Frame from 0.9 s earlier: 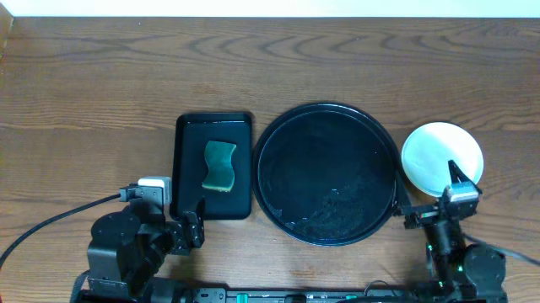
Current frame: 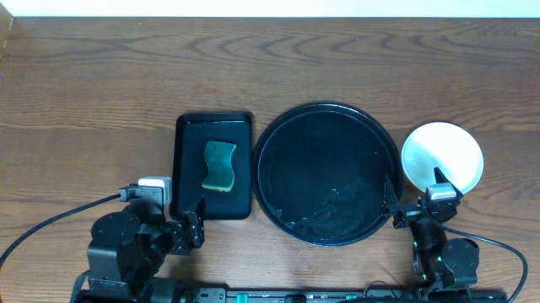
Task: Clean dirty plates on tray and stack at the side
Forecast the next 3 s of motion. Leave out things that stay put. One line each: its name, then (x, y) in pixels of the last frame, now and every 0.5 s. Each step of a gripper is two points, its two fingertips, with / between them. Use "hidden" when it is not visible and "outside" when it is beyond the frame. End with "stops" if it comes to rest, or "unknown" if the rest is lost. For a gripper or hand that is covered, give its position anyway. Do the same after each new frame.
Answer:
robot's left gripper: (162, 196)/(202, 201) (162, 196)/(202, 201) (160, 201)/(200, 205) (159, 165)/(197, 169) (160, 172)/(197, 173) stops

